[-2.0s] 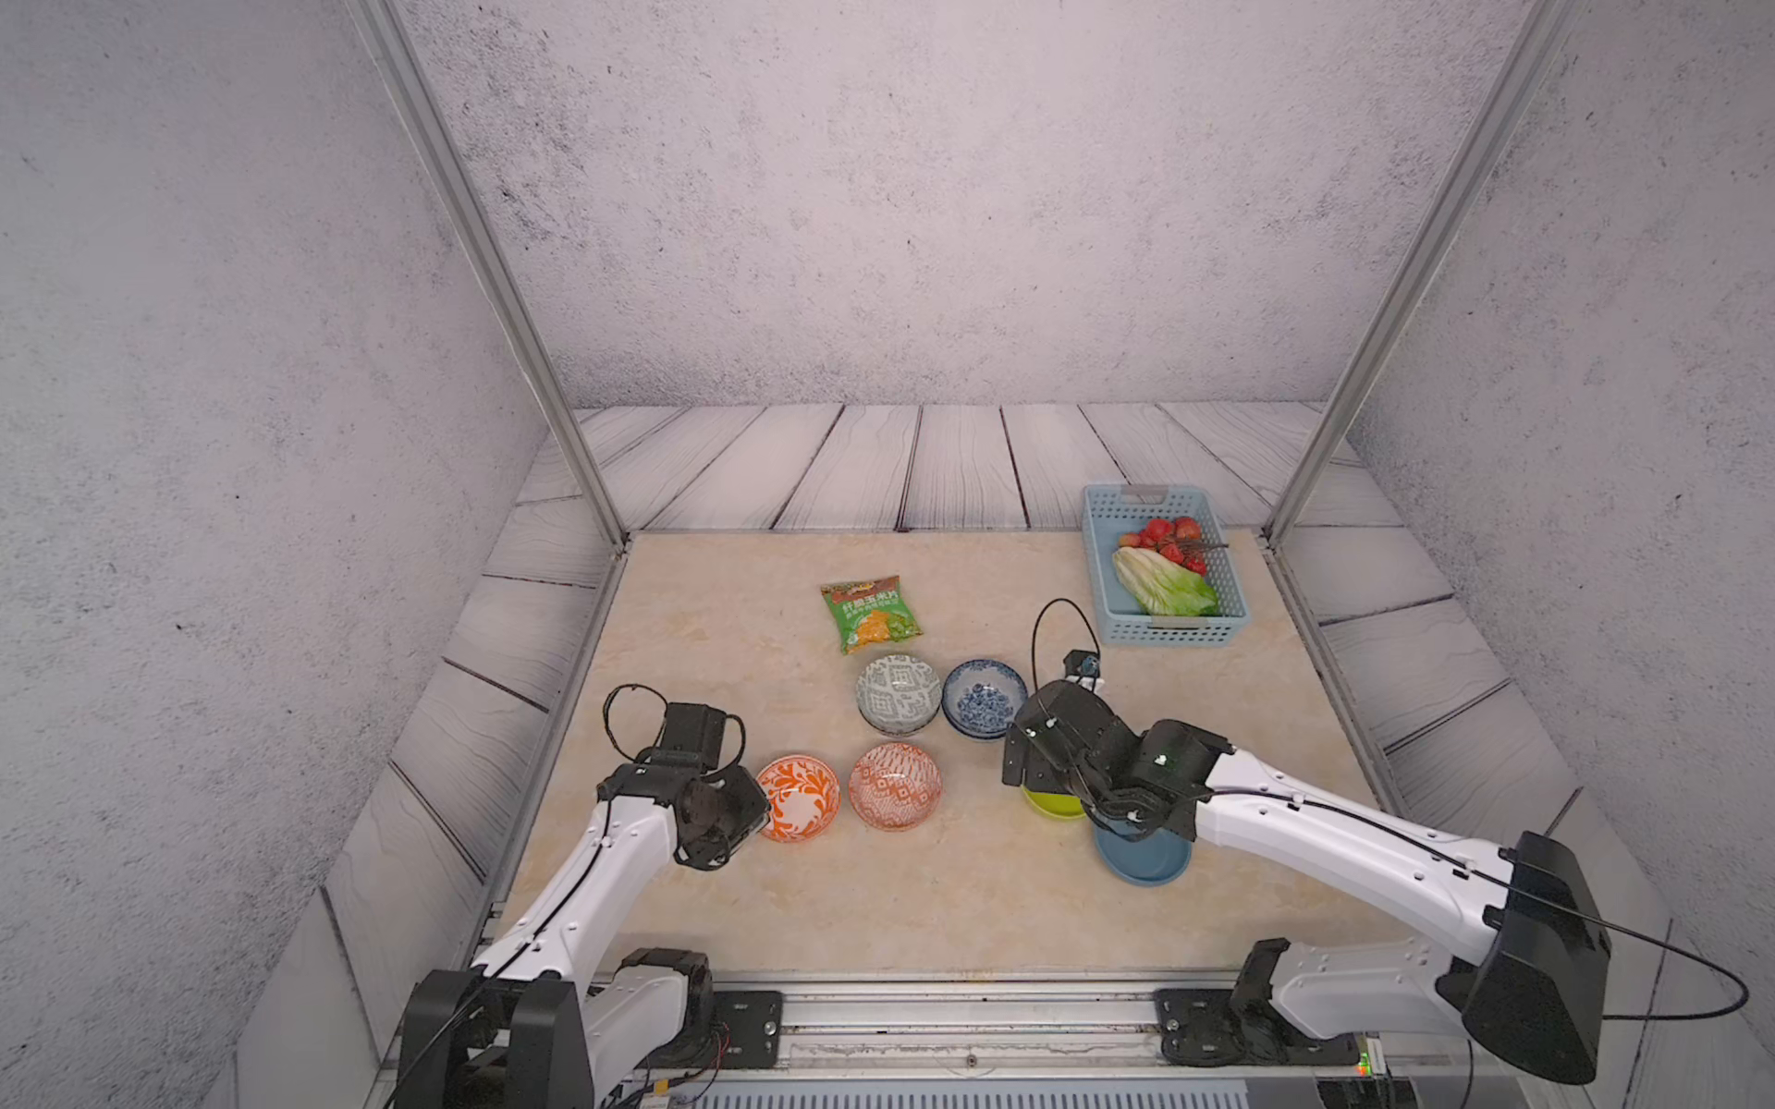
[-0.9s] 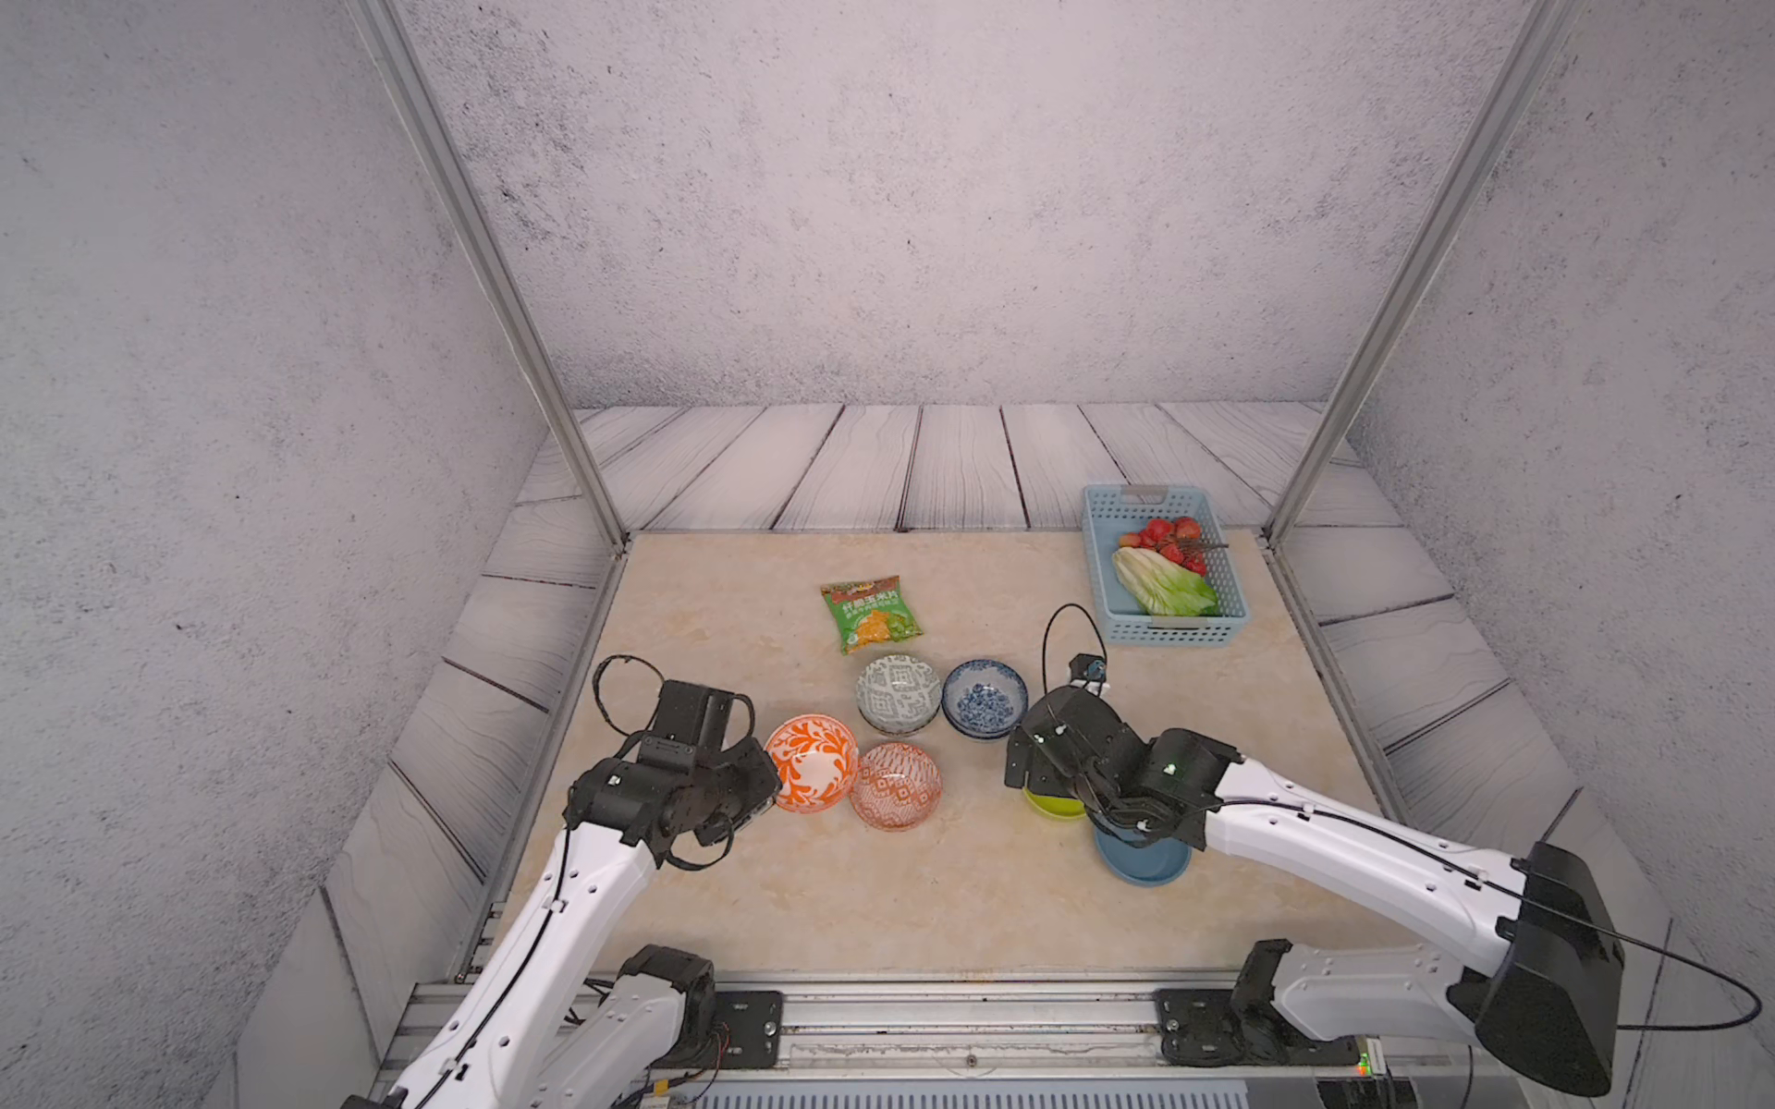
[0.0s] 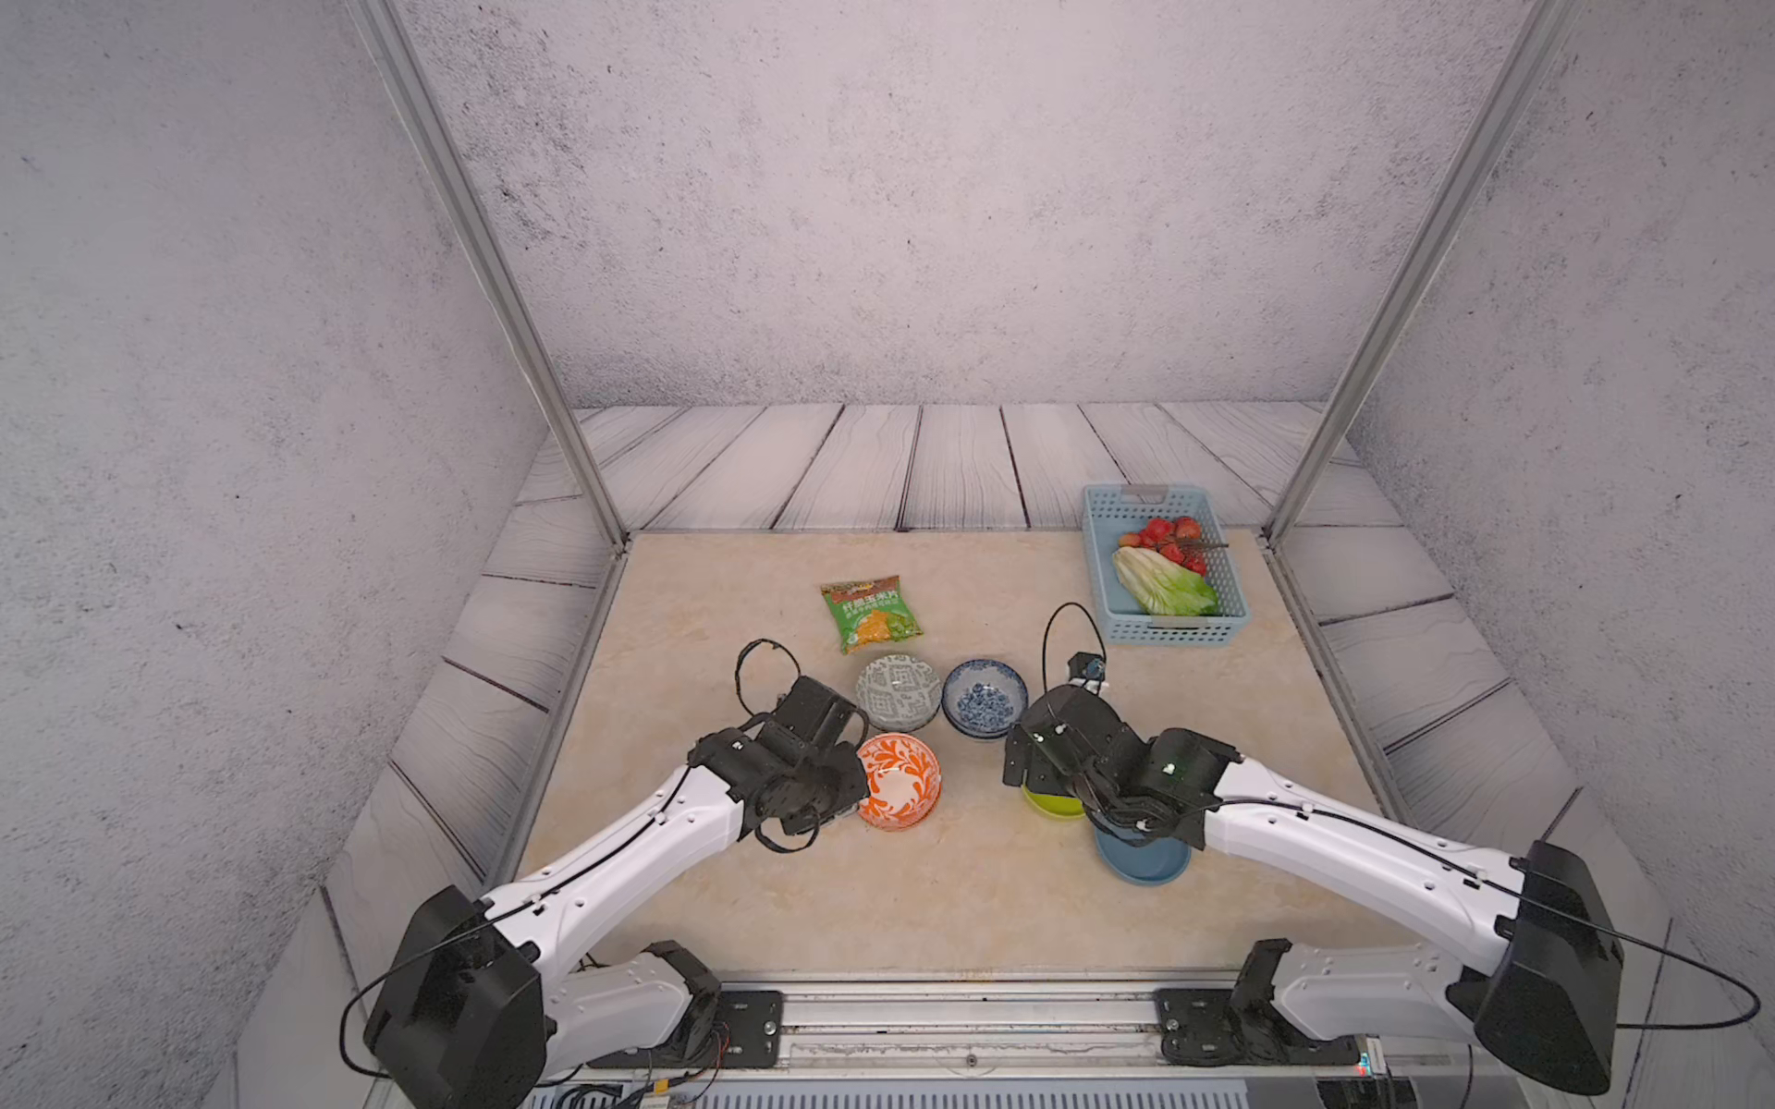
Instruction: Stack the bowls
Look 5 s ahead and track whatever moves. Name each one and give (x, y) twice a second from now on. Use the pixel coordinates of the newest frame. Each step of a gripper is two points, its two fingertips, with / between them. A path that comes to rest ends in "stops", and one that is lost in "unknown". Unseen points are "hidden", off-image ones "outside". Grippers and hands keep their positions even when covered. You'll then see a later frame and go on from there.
lime green bowl: (1062, 776) (1062, 776) (1062, 776) (1062, 776) (1062, 776) (1062, 776) (1062, 776) (1062, 776) (1062, 776) (1051, 778) (1016, 785)
robot's left gripper: (852, 797)/(856, 795) (856, 794)/(860, 793) (855, 795)/(858, 793) (857, 790)/(861, 788) (855, 793)/(859, 792) (850, 797)/(865, 790) (839, 789)/(865, 778) (816, 768)/(853, 757) (797, 773)/(865, 754) stops
robot's right gripper: (1010, 743)/(1085, 752) (1009, 743)/(1084, 752) (1008, 744)/(1083, 753) (1008, 745)/(1082, 754) (1008, 745)/(1082, 754) (1008, 745)/(1082, 754) (1008, 745)/(1083, 754) (1074, 745)/(1143, 769) (1097, 764)/(1135, 774) (1094, 772)/(1112, 775) (1067, 780)/(1069, 780)

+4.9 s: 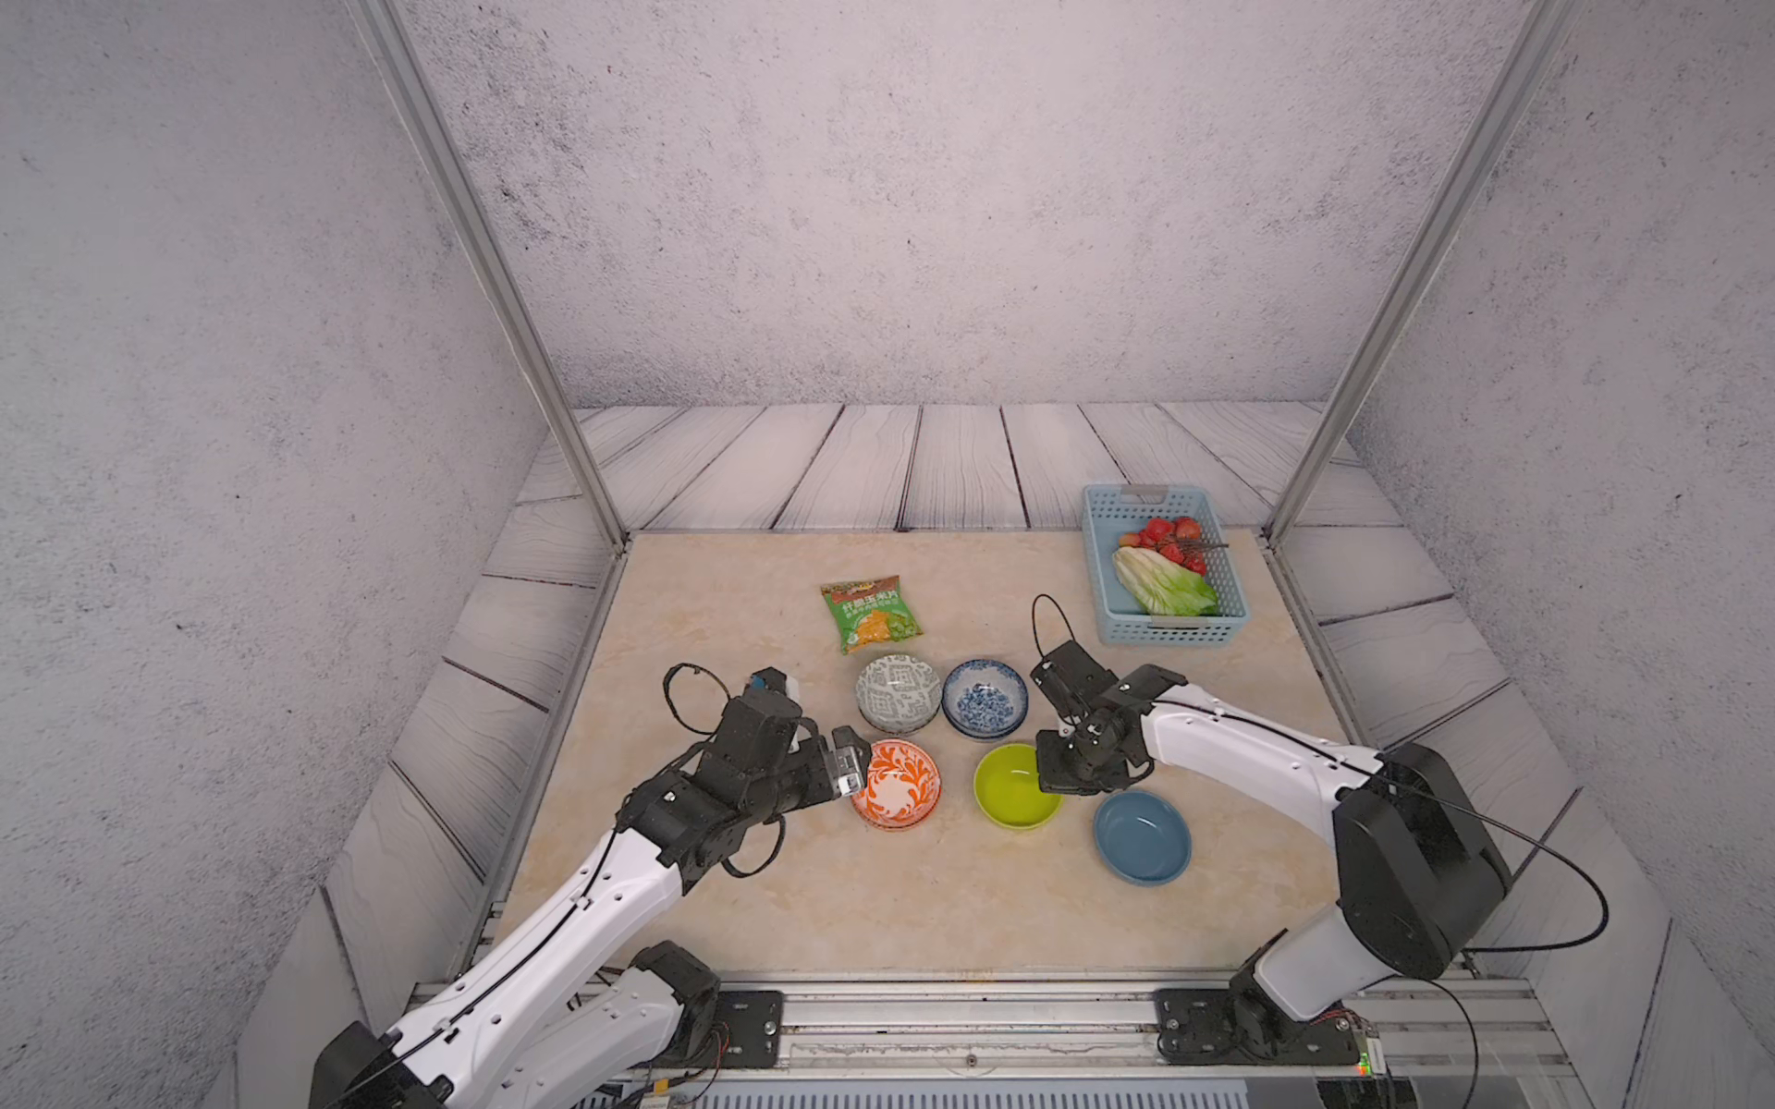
plain blue bowl: (1140, 837) (1140, 837) (1140, 837) (1140, 837) (1140, 837) (1135, 836) (1130, 829) (1125, 792) (1092, 764) (1031, 764) (1012, 774)
robot's right gripper: (1074, 776)/(1077, 776) (1050, 788)/(1051, 788) (1040, 786)/(1047, 786) (1060, 775)/(1097, 779) (1178, 799)/(1229, 828) (1170, 824)/(1204, 846) (1166, 831)/(1179, 838) (1167, 828)/(1169, 829) (1138, 765)/(1140, 765) (1070, 770)/(1071, 770) (1054, 773)/(1056, 773)

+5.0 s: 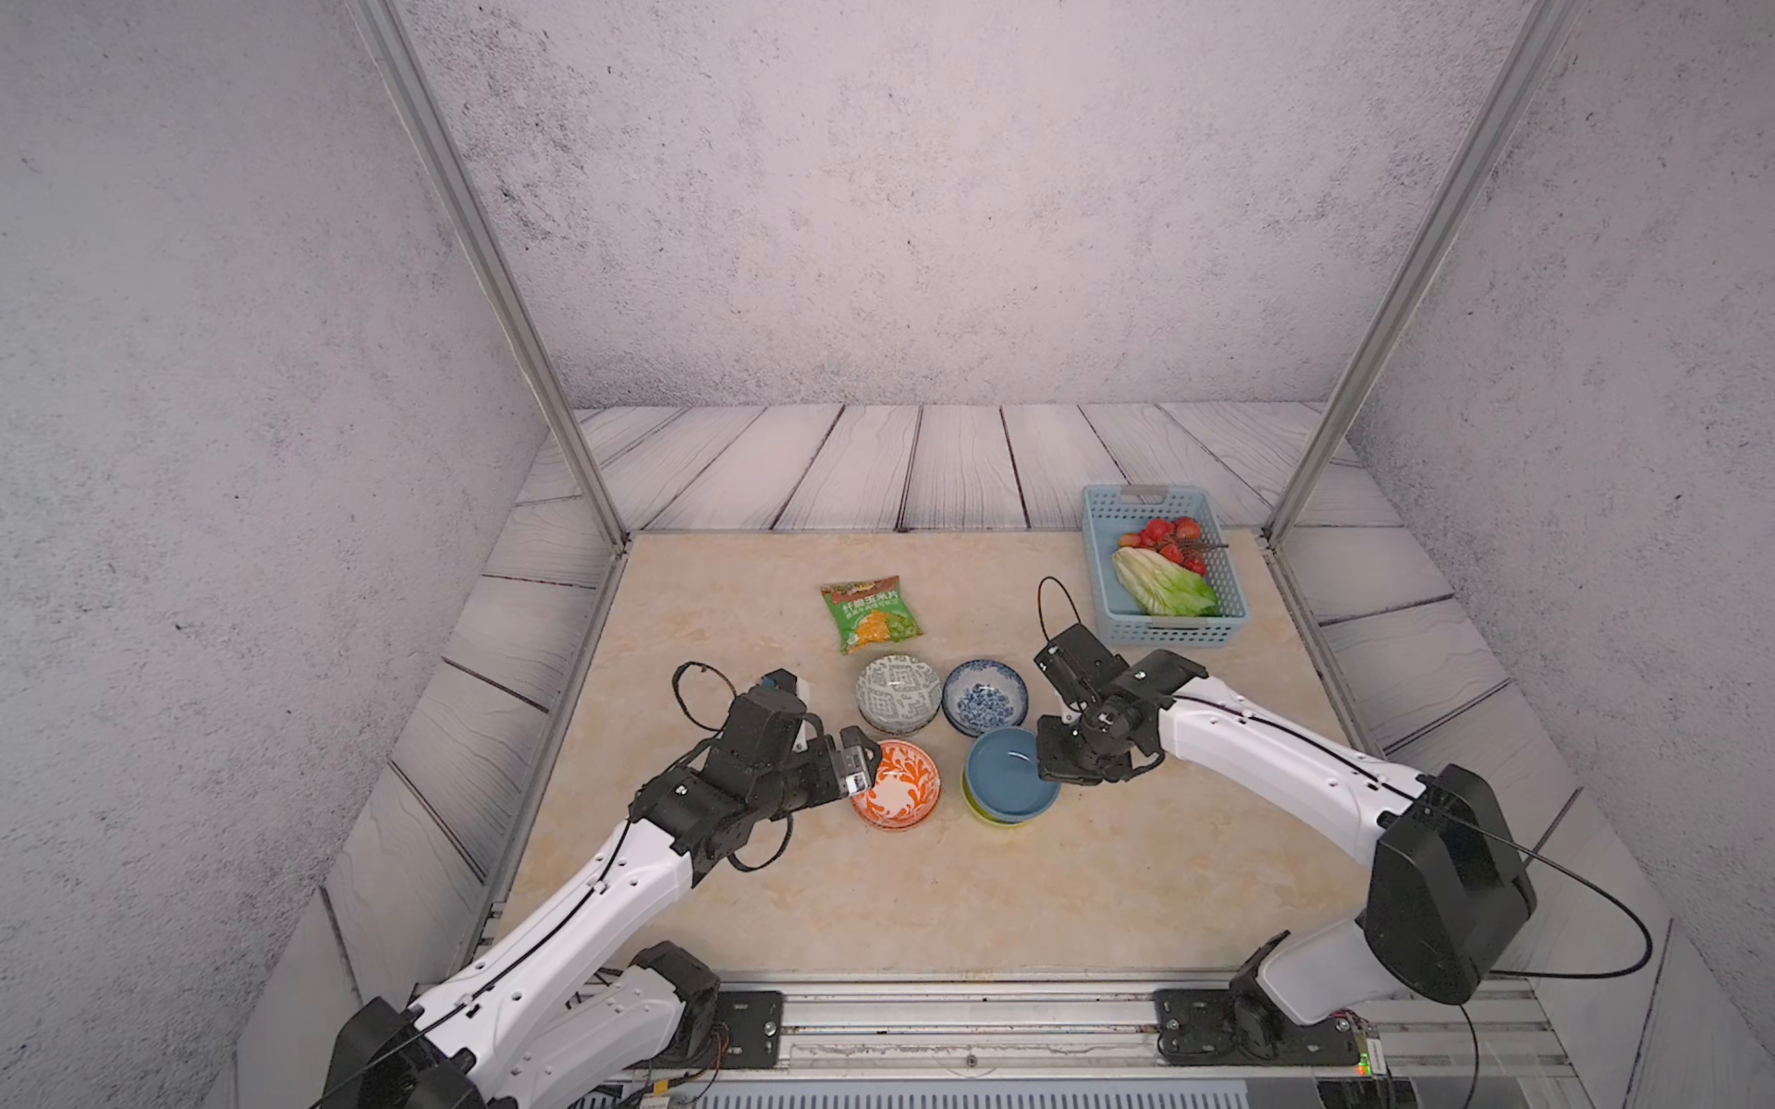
robot's left gripper: (816, 773)/(879, 752) (818, 768)/(880, 747) (818, 767)/(879, 746) (817, 767)/(878, 745) (817, 767)/(878, 745) (813, 770)/(875, 748) (736, 671)/(811, 656) (655, 695)/(732, 682) (671, 681)/(742, 675) stops
robot's right gripper: (1054, 773)/(1056, 773) (1046, 777)/(1048, 778) (1043, 773)/(1056, 775) (1039, 775)/(1044, 776) (1035, 778)/(1048, 780) (1046, 727)/(1119, 740) (1156, 690)/(1243, 700) (1201, 693)/(1283, 713) (1173, 686)/(1248, 698) (1159, 677)/(1233, 682) (1158, 676)/(1231, 680)

